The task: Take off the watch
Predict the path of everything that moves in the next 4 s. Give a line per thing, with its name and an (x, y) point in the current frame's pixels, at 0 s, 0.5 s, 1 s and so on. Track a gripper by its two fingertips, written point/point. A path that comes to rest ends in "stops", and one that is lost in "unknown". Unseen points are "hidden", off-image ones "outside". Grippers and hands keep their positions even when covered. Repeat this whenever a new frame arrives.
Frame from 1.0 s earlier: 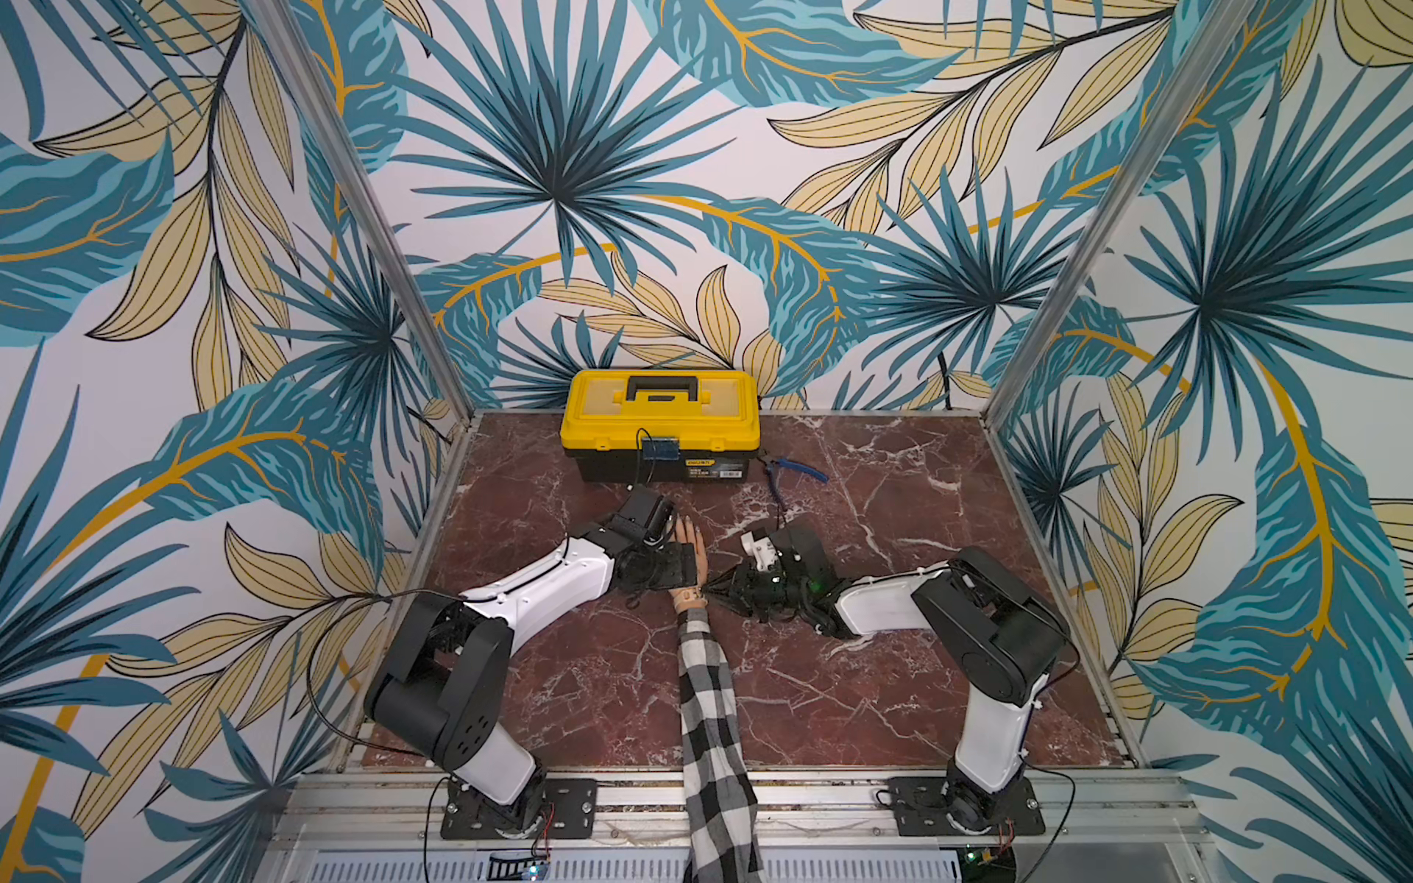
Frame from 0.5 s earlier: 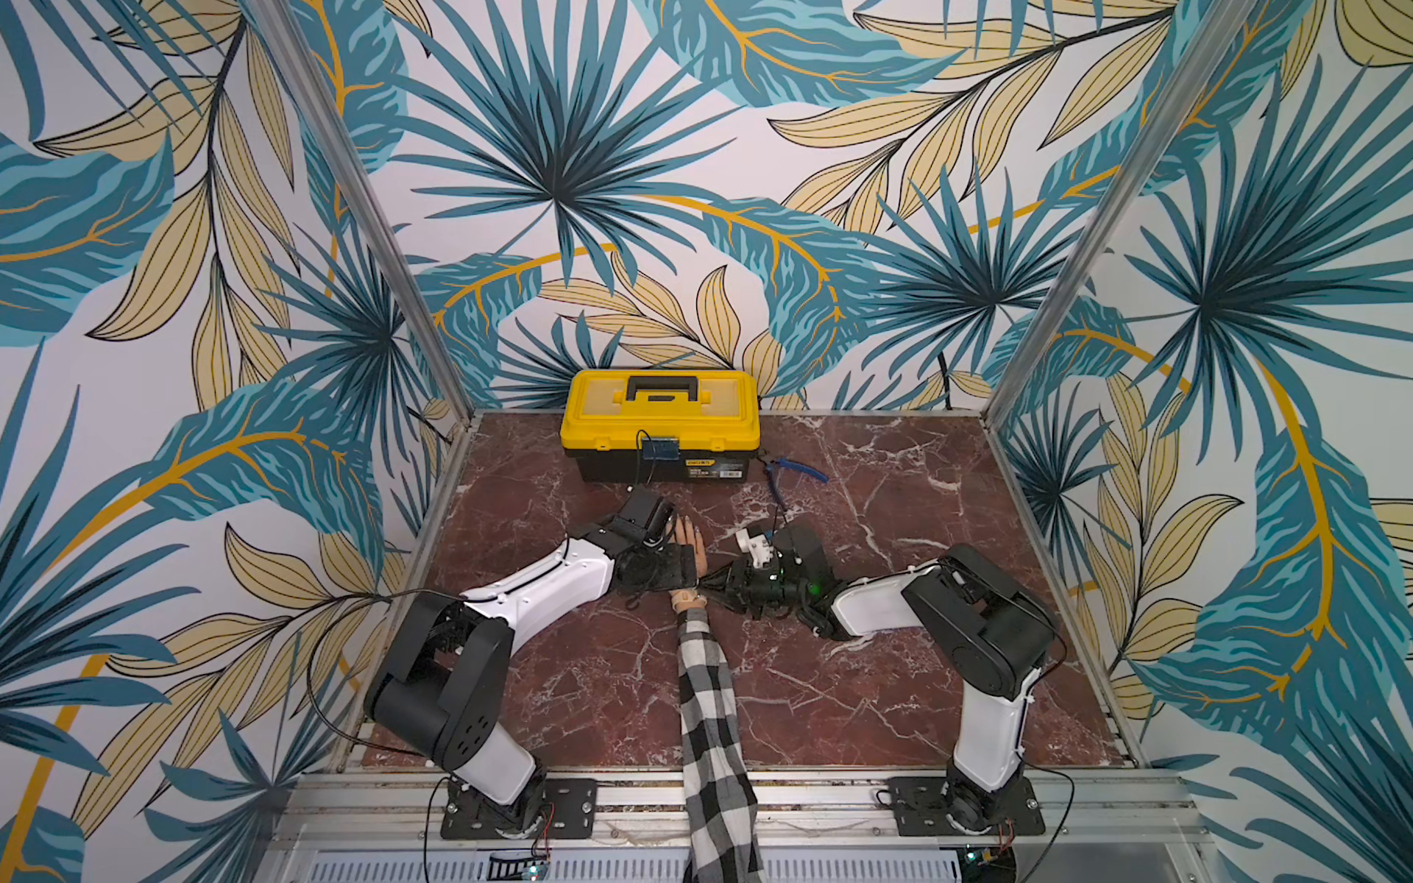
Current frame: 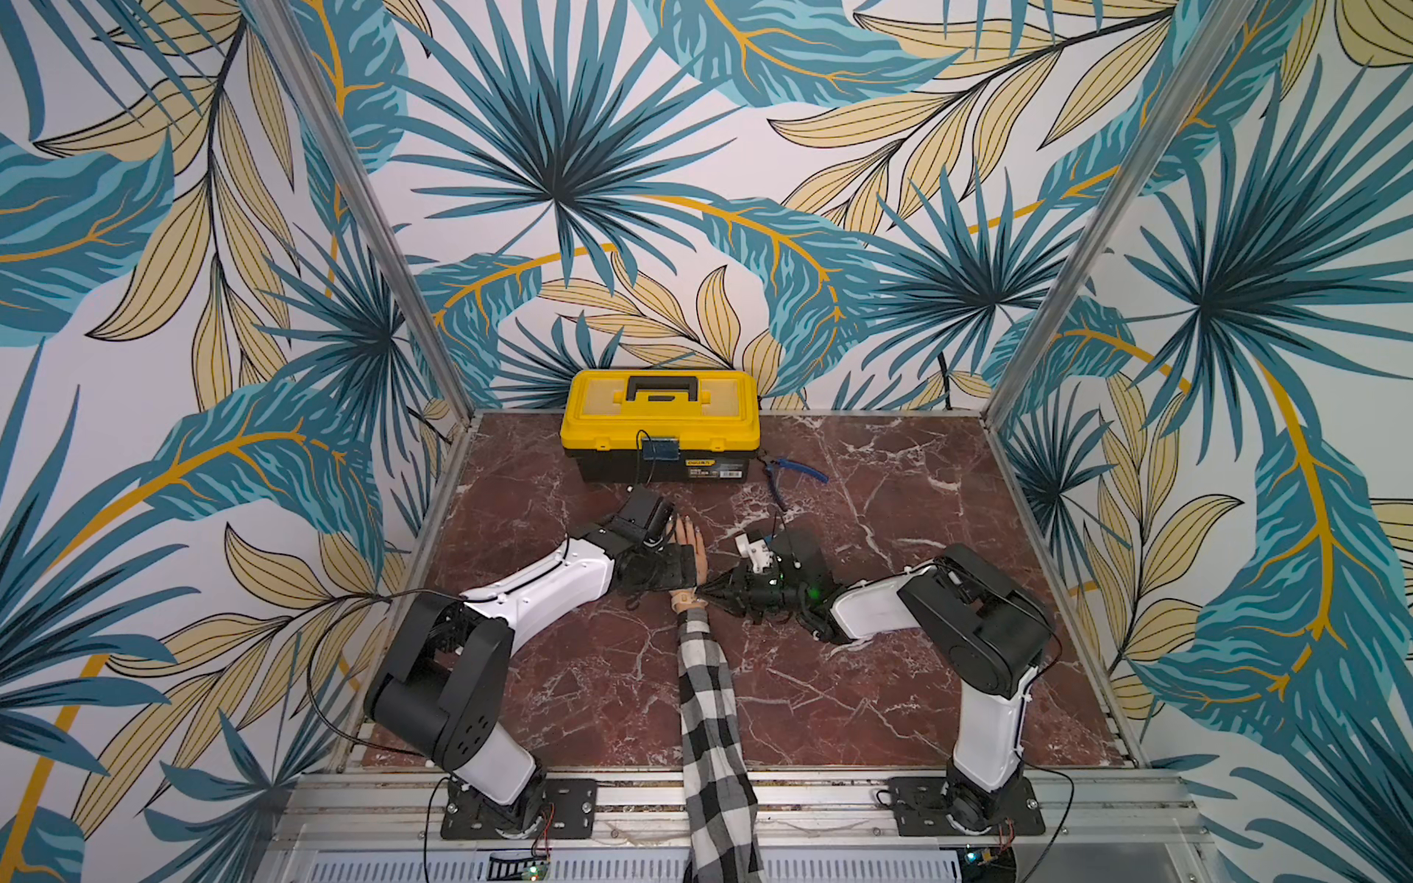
beige wristwatch: (691, 600) (689, 598) (690, 593) (675, 530) (710, 492) (771, 551) (808, 587) stops
left gripper: (695, 581)/(693, 550) (676, 573)/(674, 538) (646, 567)/(644, 532) (633, 564)/(631, 528) (631, 561)/(629, 525) (632, 561)/(630, 526) (633, 563)/(631, 529) (614, 567)/(605, 534) (585, 575)/(505, 578)
right gripper: (695, 594)/(695, 587) (692, 586)/(692, 581) (680, 563)/(680, 557) (673, 505)/(673, 499) (717, 473)/(717, 466) (795, 529)/(796, 522) (846, 584)/(849, 574) (887, 567)/(903, 540) (890, 565)/(973, 571)

